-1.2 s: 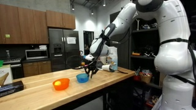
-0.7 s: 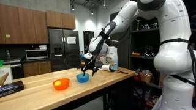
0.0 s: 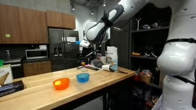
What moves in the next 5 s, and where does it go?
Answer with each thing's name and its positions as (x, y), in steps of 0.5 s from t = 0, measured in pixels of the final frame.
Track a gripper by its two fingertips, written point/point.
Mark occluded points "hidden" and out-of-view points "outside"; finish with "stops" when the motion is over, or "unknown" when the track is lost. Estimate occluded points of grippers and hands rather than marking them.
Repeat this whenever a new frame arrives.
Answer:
gripper: (80, 65)/(89, 65) (85, 62)/(94, 61) (90, 67)/(99, 66) (91, 66)/(100, 66) (91, 64)/(100, 64) (90, 63)/(99, 63) (90, 62)/(98, 62) (90, 63)/(98, 63) (90, 63)/(98, 63) (90, 63)/(98, 63) (87, 64)/(96, 64)

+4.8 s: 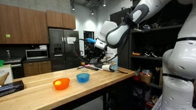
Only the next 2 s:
gripper: (89, 63)/(97, 63) (86, 65)/(95, 64) (85, 70)/(94, 69) (84, 86)/(97, 82) (85, 86)/(98, 82)

